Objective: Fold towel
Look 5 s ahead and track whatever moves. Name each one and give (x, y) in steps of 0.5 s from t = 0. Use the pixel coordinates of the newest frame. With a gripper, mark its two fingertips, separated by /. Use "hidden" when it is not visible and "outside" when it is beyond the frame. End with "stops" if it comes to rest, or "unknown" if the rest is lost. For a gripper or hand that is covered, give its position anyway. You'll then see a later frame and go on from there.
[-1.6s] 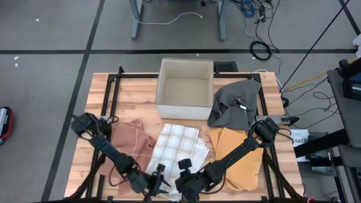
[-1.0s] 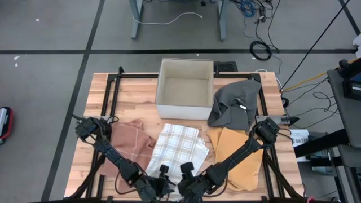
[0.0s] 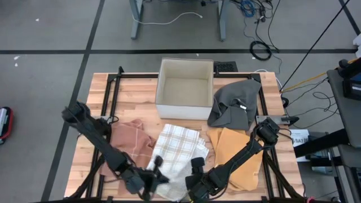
white plaid towel: (175, 160) (176, 160) (176, 159) (176, 159) (177, 156) (180, 151) (182, 144) (182, 135) (183, 134) (185, 131) (189, 140)
robot's left gripper: (171, 181)/(171, 181) (159, 144)/(159, 144) (159, 137)/(159, 137) (159, 138)/(159, 138) (159, 139)/(159, 139) (161, 133)/(161, 133) (153, 100)/(153, 100) (151, 103)/(151, 103) (151, 113)/(151, 113) (151, 101)/(151, 101) (152, 129)/(152, 129)
robot's right gripper: (193, 181)/(192, 174) (191, 186)/(189, 179) (177, 192)/(175, 185) (179, 186)/(176, 179) (184, 180)/(184, 180) (202, 174)/(202, 174) (214, 138)/(214, 138) (216, 129)/(216, 129) (215, 131)/(215, 131) (219, 122)/(219, 122) (219, 142)/(219, 142)

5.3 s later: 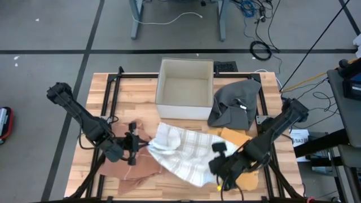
robot's left gripper: (151, 144)/(151, 144) (141, 163)/(141, 165) (138, 160)/(137, 164) (138, 151)/(138, 155) (144, 140)/(144, 144) (147, 143)/(147, 146) (151, 144)/(152, 148) stops
robot's right gripper: (213, 171)/(212, 169) (206, 186)/(204, 179) (205, 197)/(203, 190) (197, 190)/(196, 183) (190, 179)/(189, 172) (187, 180)/(186, 174) (187, 184)/(186, 177) (185, 186)/(184, 180) (193, 181)/(191, 175) (179, 159)/(177, 154) (171, 141)/(169, 136)

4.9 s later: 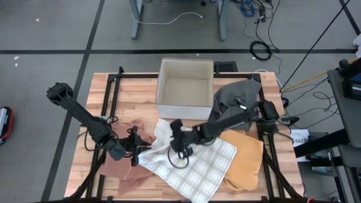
robot's left gripper: (152, 146)/(152, 149) (150, 149)/(150, 152) (150, 150)/(150, 153) (150, 148)/(150, 151) (151, 147)/(151, 150) (149, 150)/(149, 153) (149, 150)/(149, 153) (146, 147)/(146, 150) (144, 150)/(145, 153) stops
robot's right gripper: (173, 143)/(171, 138) (170, 142)/(167, 138) (172, 139)/(170, 136) (167, 132)/(166, 131) (165, 132)/(164, 130) (164, 132)/(160, 126) (167, 133)/(164, 129) (168, 131)/(164, 128) (164, 127)/(160, 124) (164, 129)/(162, 128) (164, 126)/(164, 126)

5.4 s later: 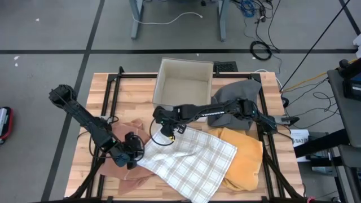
robot's right gripper: (164, 121)/(164, 121) (165, 122)/(165, 121) (188, 136)/(185, 130) (191, 146)/(190, 140) (195, 163)/(194, 156) (196, 174)/(193, 167) (192, 162)/(189, 156) (195, 156)/(191, 149) (213, 147)/(211, 140) (217, 161)/(215, 155) (209, 185)/(206, 178)

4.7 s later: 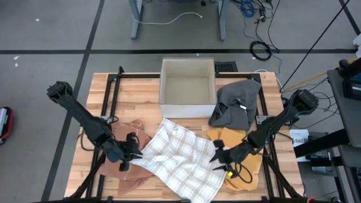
white plaid towel: (186, 160) (186, 160) (186, 160) (186, 160) (186, 160) (186, 160) (186, 160) (186, 160) (190, 156) (191, 146) (195, 132)
robot's left gripper: (143, 155)/(142, 158) (147, 158)/(146, 161) (150, 168)/(149, 171) (147, 168)/(145, 172) (147, 163)/(145, 167) (140, 164)/(137, 170) (138, 160)/(135, 167) (143, 164)/(142, 165) (140, 135)/(140, 135) (142, 109)/(142, 109) (143, 103)/(144, 103)
robot's right gripper: (212, 170)/(209, 163) (210, 199)/(205, 193) outside outside outside (209, 202)/(209, 202) (209, 202)/(209, 202) (209, 201)/(209, 201) (220, 188)/(220, 188) (236, 163)/(236, 163) (247, 140)/(247, 140)

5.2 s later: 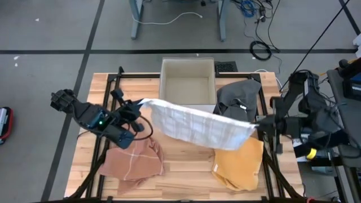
white plaid towel: (199, 125) (199, 130) (192, 152) (190, 160) (188, 163) stops
robot's left gripper: (144, 98)/(144, 98) (144, 123)/(144, 123) (144, 158)/(144, 159) (140, 176)/(138, 182) (154, 146)/(154, 153) (170, 141)/(169, 148) (173, 136)/(171, 142) (173, 138)/(172, 144) stops
robot's right gripper: (251, 125)/(251, 125) (249, 142)/(249, 142) (237, 179)/(237, 179) (233, 192)/(229, 184) (220, 164)/(220, 157) (224, 150)/(226, 145) (230, 147)/(232, 143) (230, 147)/(233, 143) (230, 148)/(231, 145) (231, 143)/(231, 143) (233, 149)/(235, 143)

